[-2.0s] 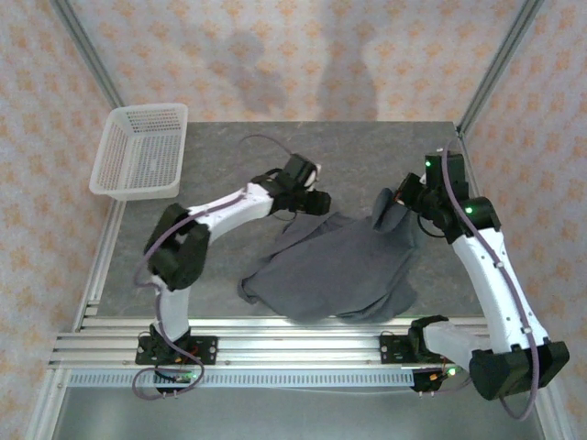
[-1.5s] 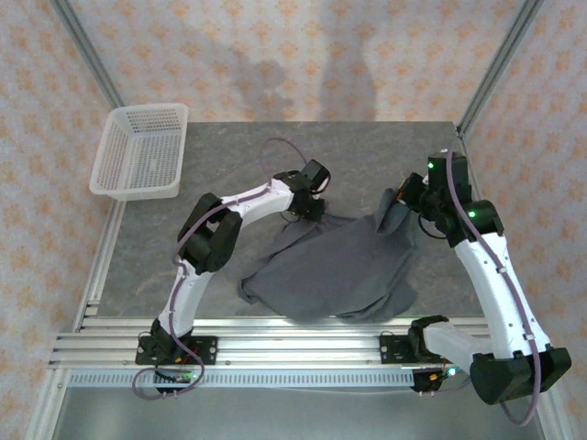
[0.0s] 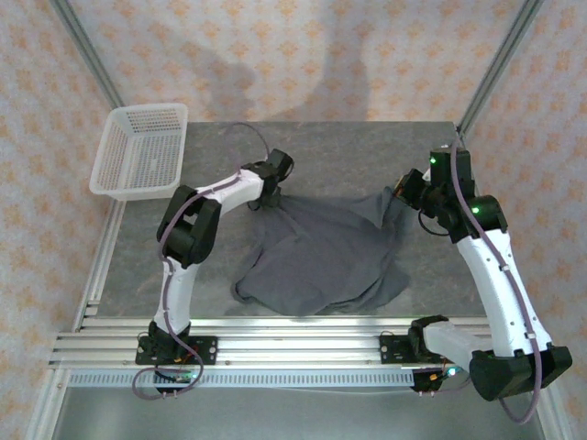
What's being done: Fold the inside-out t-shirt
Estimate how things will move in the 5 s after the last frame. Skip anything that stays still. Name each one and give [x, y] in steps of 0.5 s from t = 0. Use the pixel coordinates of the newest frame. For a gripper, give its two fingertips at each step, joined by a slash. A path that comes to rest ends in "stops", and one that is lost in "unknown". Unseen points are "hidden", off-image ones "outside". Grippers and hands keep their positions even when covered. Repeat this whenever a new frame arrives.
dark grey t-shirt: [322, 251] [316, 236] [319, 235] [325, 209] [332, 178] [328, 189] [313, 177] [310, 105] [330, 197] [310, 165] [313, 131]
robot's left gripper: [254, 191]/[266, 196] [239, 186]/[241, 186] [242, 186]/[242, 186] [202, 106]/[202, 106] [176, 111]/[176, 111] [145, 109]/[145, 109] [182, 136]/[182, 136] [117, 100]/[117, 100] [92, 99]/[92, 99] [157, 50]/[157, 50] [149, 42]/[149, 42]
robot's right gripper: [403, 185]/[403, 185] [430, 183]/[430, 183] [433, 178]/[433, 178] [500, 103]/[500, 103] [516, 78]/[516, 78] [534, 46]/[534, 46] [422, 69]/[422, 69] [507, 14]/[507, 14] [581, 18]/[581, 18] outside outside

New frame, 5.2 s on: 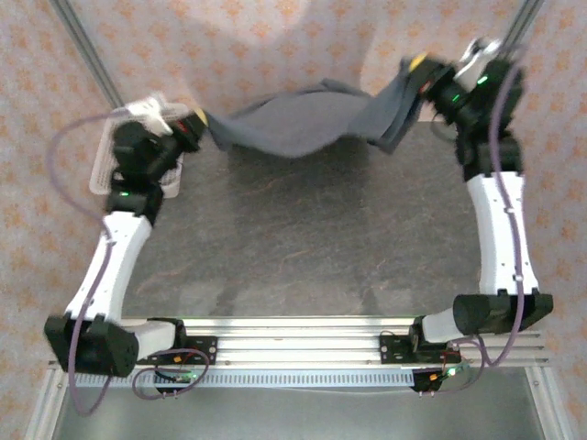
dark grey t-shirt: [314, 117] [310, 148] [312, 183] [317, 207] [317, 211] [315, 206] [312, 199] stops
robot's left gripper: [200, 112]/[200, 112] [238, 193]/[238, 193] [214, 214]/[214, 214] [192, 239]/[202, 234] [222, 174]/[222, 174] [230, 161]/[230, 161] [233, 138]/[233, 138] [230, 127]/[236, 121] [225, 203]/[235, 197] [204, 225]/[216, 218] [186, 248]/[198, 239]
robot's right gripper: [414, 62]/[414, 62] [379, 189]/[379, 189] [419, 222]/[419, 222] [436, 243]/[439, 252] [393, 172]/[393, 172] [380, 179]/[380, 179] [378, 178]/[378, 178] [409, 181]/[412, 185] [406, 241]/[411, 248] [405, 243]/[405, 243] [414, 232]/[414, 232]

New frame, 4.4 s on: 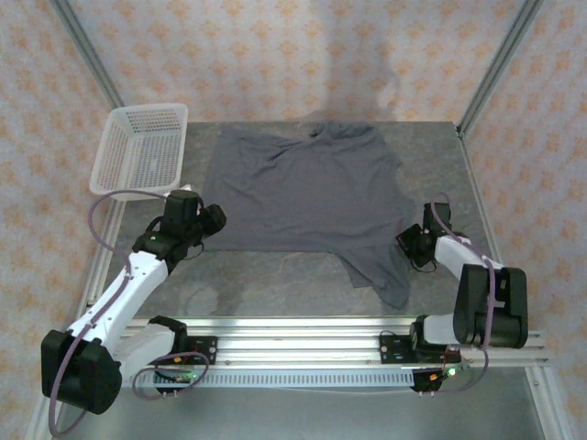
dark grey t-shirt: [312, 198] [312, 198] [312, 197] [312, 197] [312, 199] [311, 203] [310, 214] [312, 205] [313, 201] [311, 205] [309, 209]
robot's left gripper: [207, 220]/[219, 213] [189, 246]/[201, 237] [202, 252]/[213, 245] [203, 251]/[211, 245] [203, 250]/[203, 250] [190, 244]/[190, 244] [184, 249]/[184, 249] [185, 219]/[185, 219] [197, 204]/[197, 204] [195, 201]/[195, 201] [190, 256]/[190, 256]
robot's right gripper: [404, 245]/[404, 245] [415, 228]/[415, 228] [414, 234]/[414, 234] [414, 234]/[414, 234] [415, 235]/[415, 235] [421, 238]/[421, 238] [423, 255]/[423, 255] [424, 218]/[424, 218] [411, 197]/[411, 197] [413, 194]/[413, 194] [420, 244]/[420, 244]

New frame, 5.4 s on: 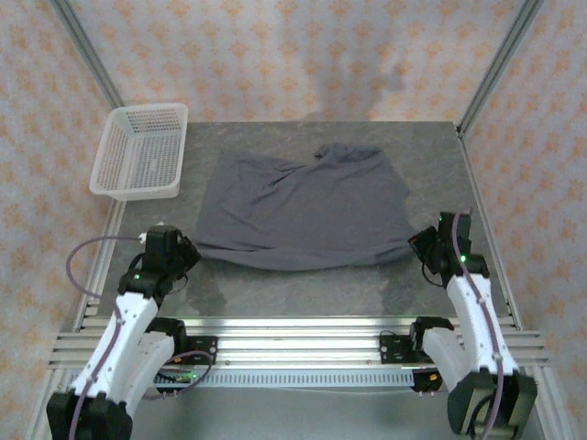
robot's left gripper: [191, 250]/[191, 250] [195, 230]/[195, 230] [198, 231]/[203, 228] [193, 210]/[210, 201] [206, 221]/[224, 214] [206, 225]/[224, 217] [224, 231]/[244, 225] [260, 244]/[283, 250] [258, 242]/[282, 248] [256, 242]/[281, 247] [252, 239]/[277, 243]
robot's right gripper: [419, 243]/[419, 243] [415, 218]/[415, 218] [405, 213]/[410, 220] [415, 234]/[425, 247] [409, 246]/[411, 250] [399, 227]/[399, 227] [405, 215]/[411, 224] [406, 238]/[413, 247] [404, 238]/[404, 238] [394, 214]/[394, 214] [390, 193]/[392, 198]

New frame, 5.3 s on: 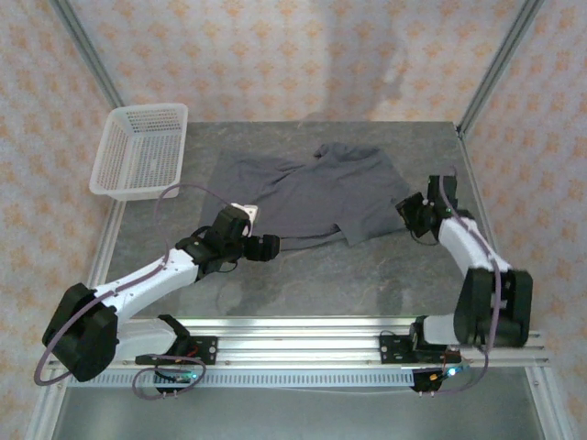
robot's left gripper: [250, 239]/[276, 243] [251, 241]/[277, 244] [251, 241]/[277, 245] [251, 241]/[277, 245] [251, 241]/[276, 245] [248, 242]/[274, 245] [233, 248]/[257, 248] [224, 245]/[246, 240] [228, 243]/[249, 238] [223, 244]/[243, 238] [224, 233]/[224, 233]
robot's right gripper: [399, 209]/[402, 215] [351, 236]/[359, 245] [349, 241]/[353, 246] [352, 239]/[352, 239] [356, 221]/[356, 221] [346, 165]/[355, 170] [393, 226]/[395, 228] [389, 227]/[391, 229] [382, 201]/[383, 203] [381, 179]/[383, 181] [394, 229]/[394, 229]

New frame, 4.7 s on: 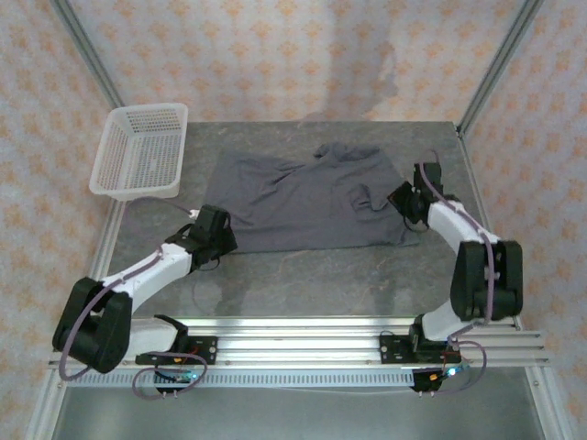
dark grey t-shirt: [309, 200] [309, 200] [310, 220] stops
robot's left gripper: [226, 240]/[226, 240] [220, 232]/[220, 232] [217, 262]/[217, 262] [213, 212]/[226, 207] [214, 217]/[230, 211] [206, 204]/[222, 196] [206, 176]/[218, 170] [216, 173]/[227, 168] [219, 173]/[219, 173] [205, 177]/[205, 177] [205, 185]/[205, 185]
robot's right gripper: [397, 201]/[397, 201] [395, 232]/[395, 232] [402, 255]/[402, 255] [388, 169]/[394, 172] [378, 160]/[387, 163] [380, 166]/[380, 166] [393, 172]/[393, 172] [390, 171]/[390, 171] [390, 170]/[390, 170] [400, 172]/[400, 172] [404, 182]/[404, 182]

